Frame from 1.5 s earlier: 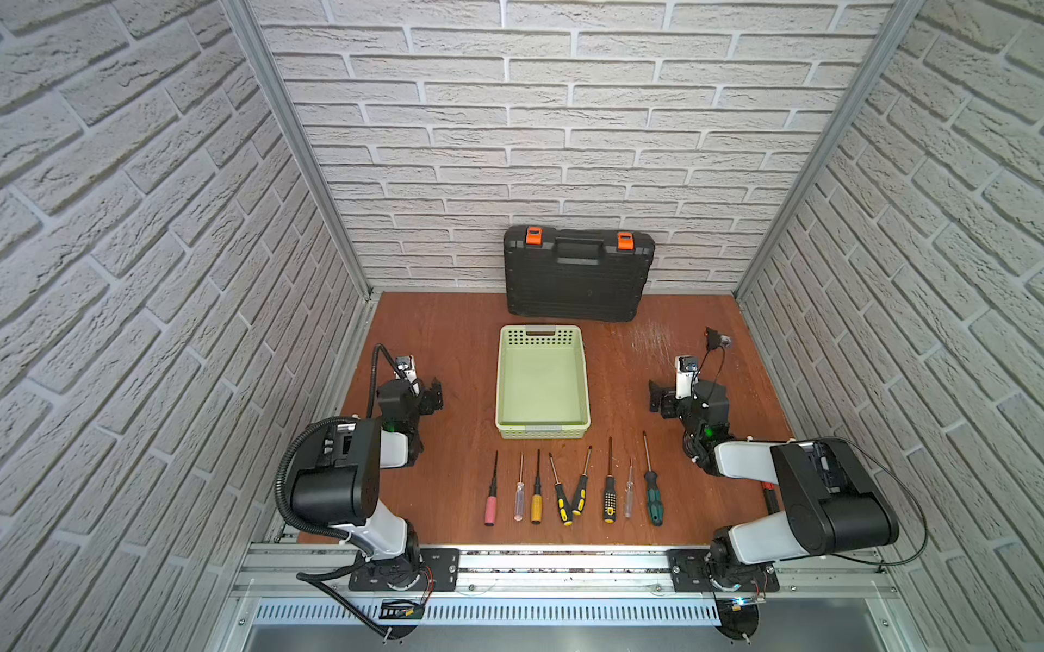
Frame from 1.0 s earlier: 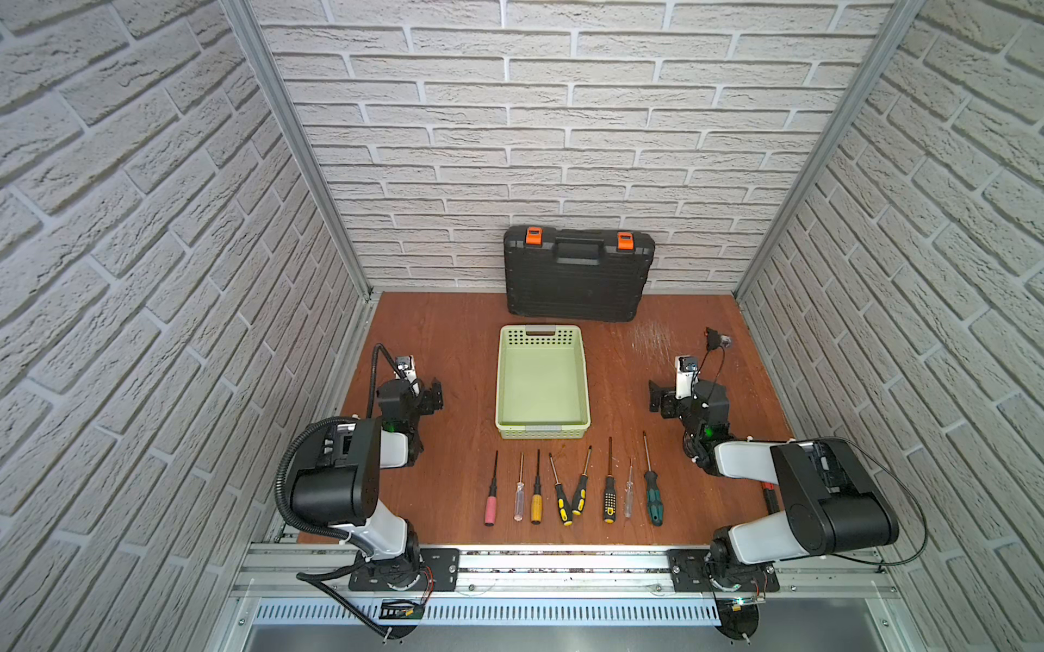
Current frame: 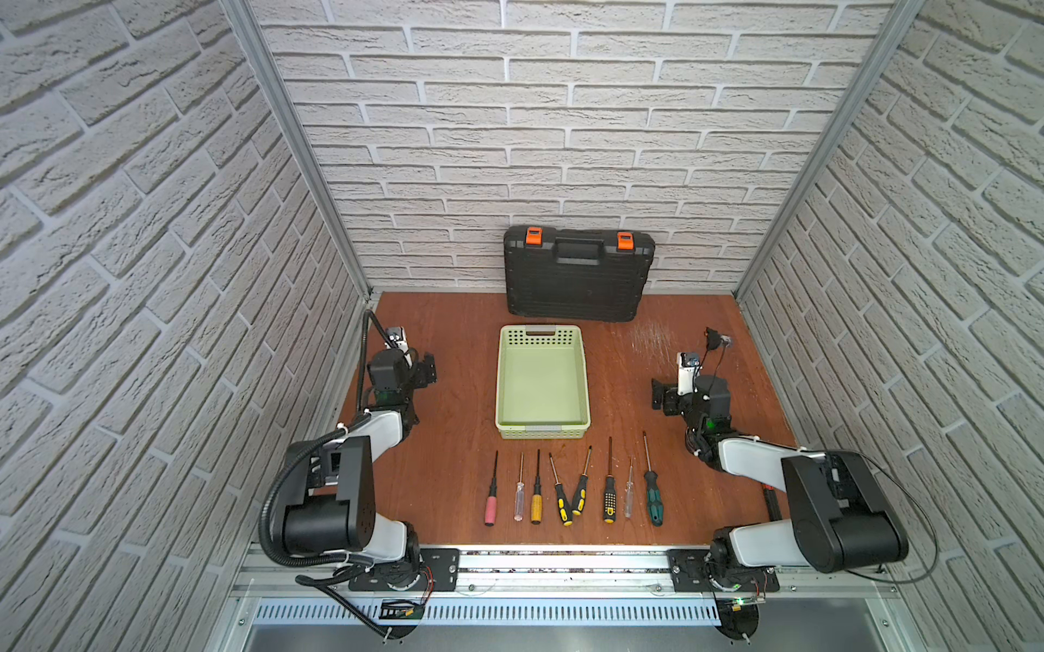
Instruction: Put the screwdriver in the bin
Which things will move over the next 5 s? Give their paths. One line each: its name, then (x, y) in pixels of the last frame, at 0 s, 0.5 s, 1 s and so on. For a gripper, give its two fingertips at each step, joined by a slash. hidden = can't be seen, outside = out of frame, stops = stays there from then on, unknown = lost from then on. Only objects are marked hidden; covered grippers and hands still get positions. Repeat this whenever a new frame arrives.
green-handled screwdriver: (652, 486) (652, 486) (652, 486) (652, 486) (649, 486) (647, 478) (626, 432) (552, 375) (545, 381) (537, 388) (527, 394)
robot's left gripper: (386, 360)/(425, 355) (387, 361)/(430, 350) (412, 394)/(453, 382) (416, 400)/(456, 387) stops
robot's right gripper: (652, 379)/(689, 377) (665, 333)/(702, 335) (646, 431)/(675, 433) (639, 478)/(670, 480) (637, 489)/(660, 491) (639, 484)/(648, 485) (625, 416)/(634, 417) (532, 372)/(539, 374) (521, 377)/(528, 379) (522, 384)/(529, 386) (522, 386)/(533, 388)

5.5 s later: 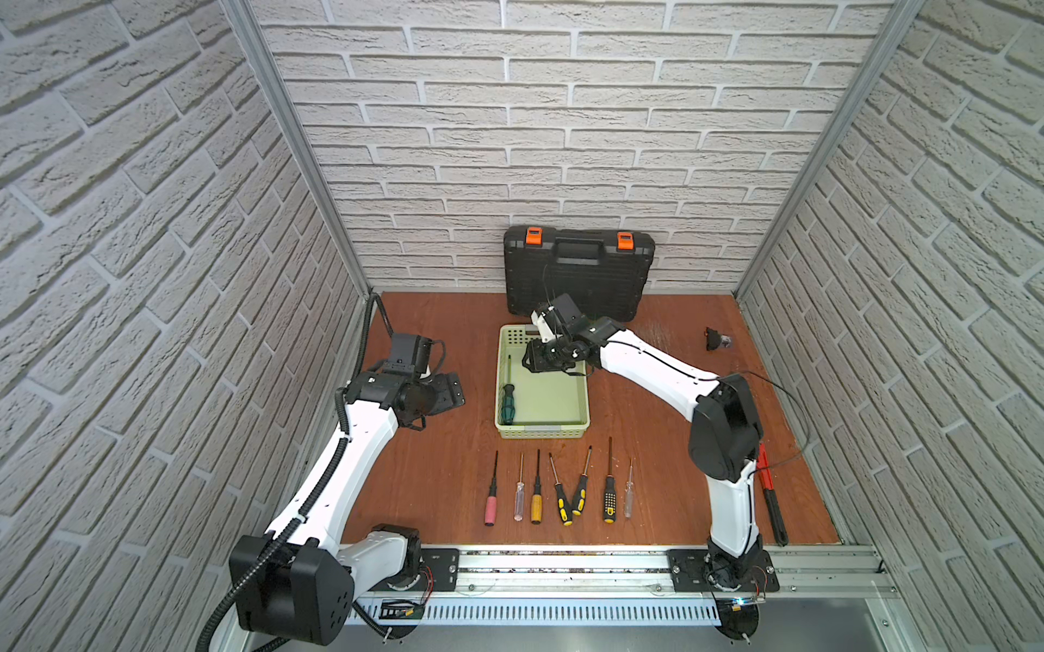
pink-handled screwdriver: (491, 494) (491, 494) (491, 494) (491, 494) (488, 494) (498, 487) (509, 456) (521, 402) (524, 388) (525, 391) (537, 394)
robot's left gripper: (423, 408)/(460, 394) (458, 443)/(490, 437) (473, 498)/(503, 496) (481, 502)/(501, 501) (486, 505)/(494, 504) (490, 501)/(499, 500) (505, 450)/(513, 448) (526, 393)/(533, 391) (524, 400)/(531, 399) (525, 403)/(532, 402) (522, 397)/(541, 396)
robot's right gripper: (520, 361)/(534, 361) (548, 357)/(571, 348) (557, 377)/(579, 369) (551, 381)/(572, 374) (549, 383)/(570, 377) (549, 383)/(570, 377) (552, 373)/(573, 368) (549, 368)/(570, 363) (554, 372)/(575, 366) (559, 370)/(581, 365) (564, 372)/(586, 367)

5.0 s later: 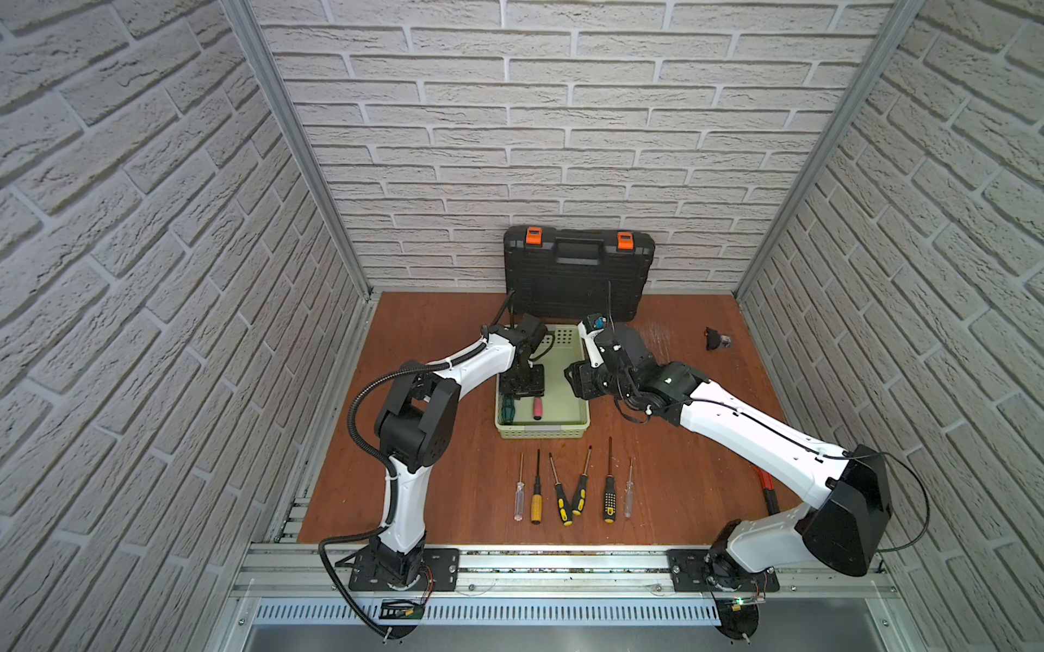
thin clear-handled screwdriver: (628, 491) (628, 491) (628, 491) (628, 491) (628, 491) (628, 491) hidden hidden (522, 383) (522, 388) (522, 394)
robot's left gripper: (522, 397)/(541, 396) (497, 372)/(521, 369) (455, 421)/(483, 417) (444, 423)/(473, 416) (444, 425)/(473, 418) (447, 427)/(476, 420) (447, 423)/(476, 416) (442, 428)/(471, 419) (440, 436)/(469, 428) stops
robot's right gripper: (564, 372)/(586, 367) (607, 401)/(631, 399) (625, 468)/(653, 467) (616, 498)/(639, 500) (618, 499)/(628, 500) (626, 498)/(630, 498) (608, 432)/(613, 432) (530, 386)/(534, 386) (513, 389)/(517, 389) (515, 393)/(519, 393) (516, 396)/(521, 396)

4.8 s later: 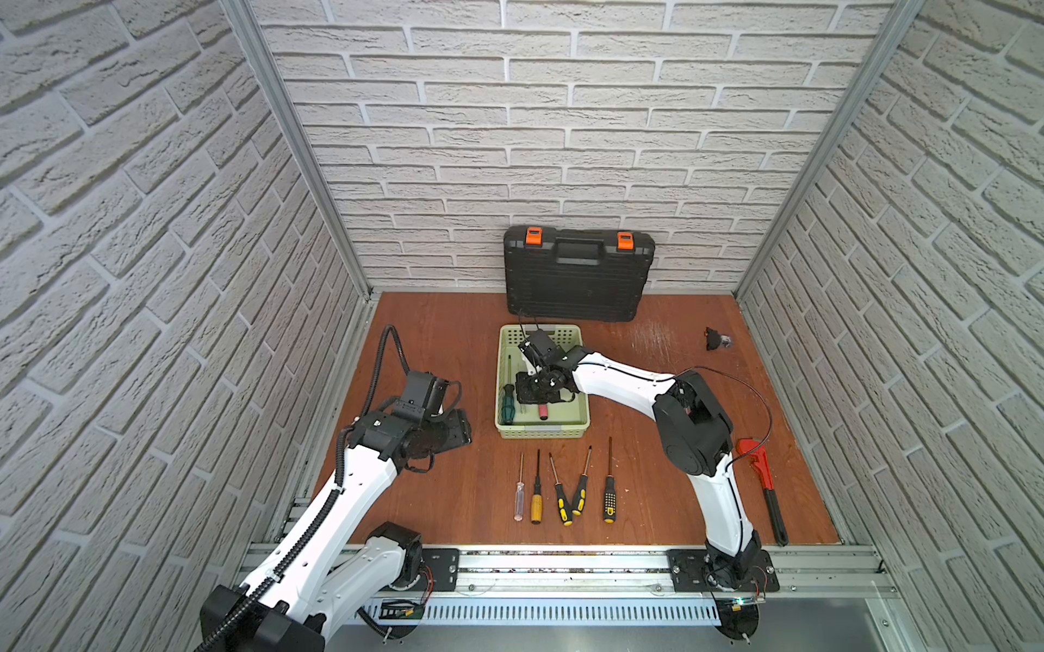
clear-handled screwdriver with red core: (519, 491) (519, 491) (519, 491) (519, 491) (519, 491) (519, 491) (519, 491) (514, 492) (509, 480) (519, 416) (529, 390)
robot's left gripper: (440, 438)/(469, 429) (441, 438)/(470, 429) (455, 444)/(482, 436) (491, 471)/(518, 472) (507, 493)/(531, 496) (513, 496)/(532, 497) (511, 499)/(527, 501) (512, 502)/(519, 502) (504, 498)/(511, 498) (519, 421)/(526, 420) (535, 390)/(541, 390)
robot's right gripper: (516, 397)/(520, 397) (515, 395)/(522, 395) (513, 378)/(523, 378) (552, 361)/(567, 358) (571, 390)/(586, 387) (572, 396)/(587, 394) (571, 395)/(586, 393) (568, 395)/(583, 393) (563, 383)/(578, 381) stops

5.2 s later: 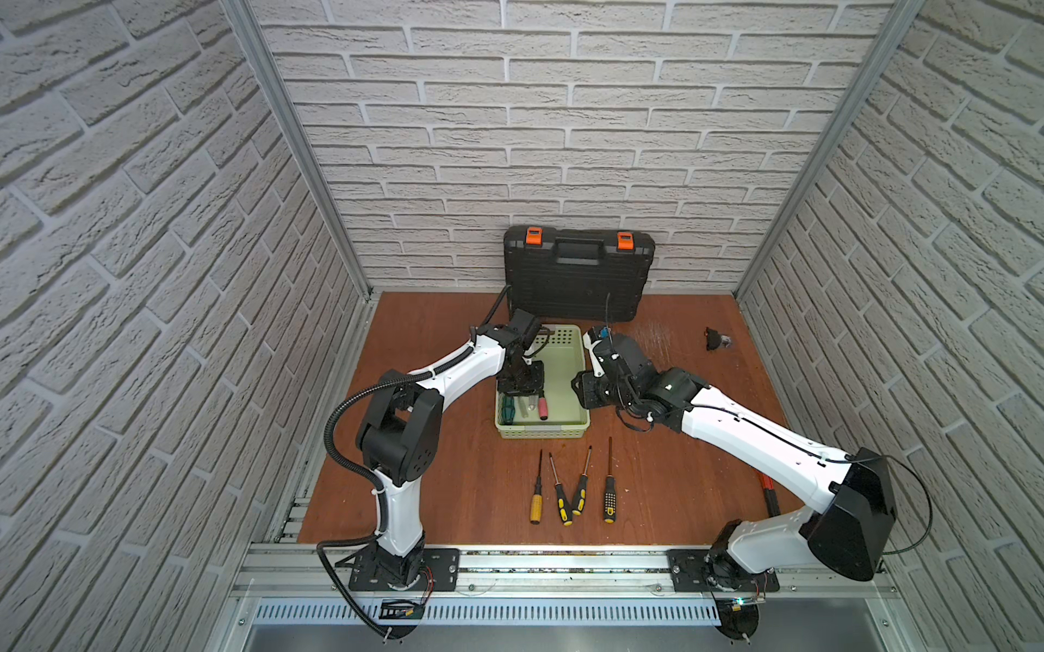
large black and yellow screwdriver: (608, 486) (608, 486) (608, 486) (608, 486) (608, 486) (608, 486) (608, 486) (608, 486) (613, 466) (596, 401) (556, 379)
robot's left gripper: (532, 393)/(538, 393) (532, 400)/(537, 400) (532, 403)/(539, 402) (526, 392)/(540, 391) (508, 395)/(526, 394) (481, 432)/(504, 434) (475, 437)/(498, 438) (475, 437)/(498, 438) (474, 438)/(498, 438) (472, 432)/(495, 432) (463, 433)/(487, 432)
robot's right gripper: (571, 383)/(586, 381) (572, 384)/(586, 382) (572, 384)/(587, 382) (572, 384)/(587, 382) (592, 400)/(608, 399) (599, 477)/(621, 476) (593, 502)/(618, 503) (598, 504)/(614, 505) (604, 503)/(615, 504) (596, 409)/(607, 410) (528, 395)/(536, 394)

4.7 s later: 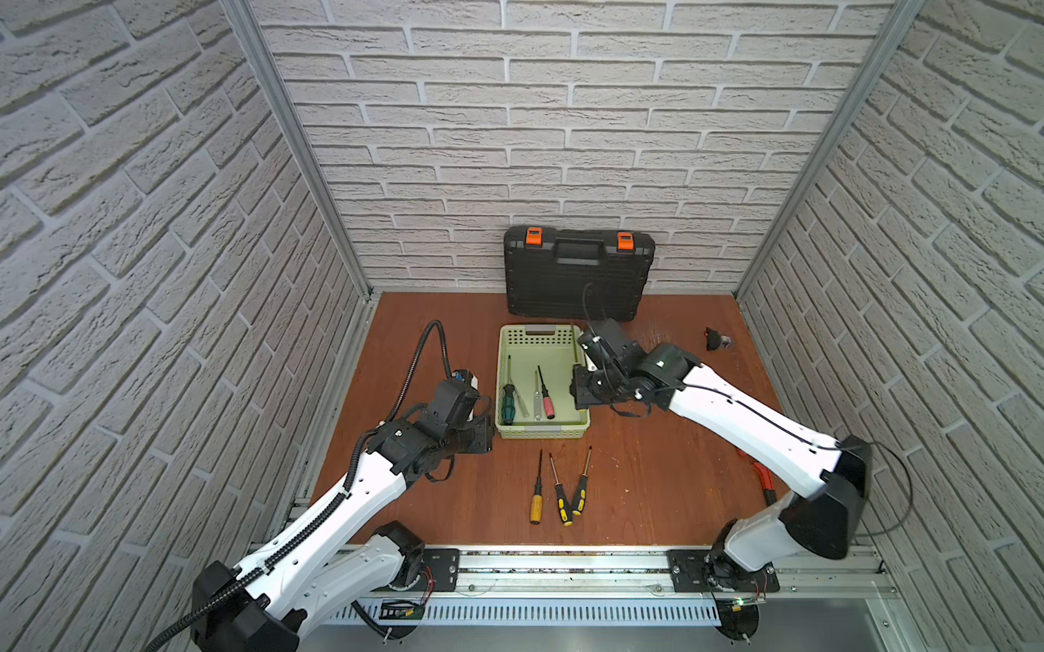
large black and yellow screwdriver: (577, 372) (545, 383) (526, 390) stops
robot's left gripper: (470, 428)/(494, 428) (461, 434)/(485, 433) (460, 433)/(484, 432) (460, 432)/(484, 431) (459, 432)/(484, 431) (466, 425)/(491, 425) (497, 459)/(520, 462) (521, 493)/(544, 499) (526, 499)/(547, 503) (534, 504)/(542, 505) (527, 486)/(536, 486)
robot's right gripper: (569, 390)/(579, 390) (521, 398)/(529, 398) (518, 400)/(526, 401) (519, 405)/(527, 406) (521, 408)/(529, 409) (519, 405)/(532, 406) (532, 354)/(546, 351) (558, 389)/(574, 386) stops

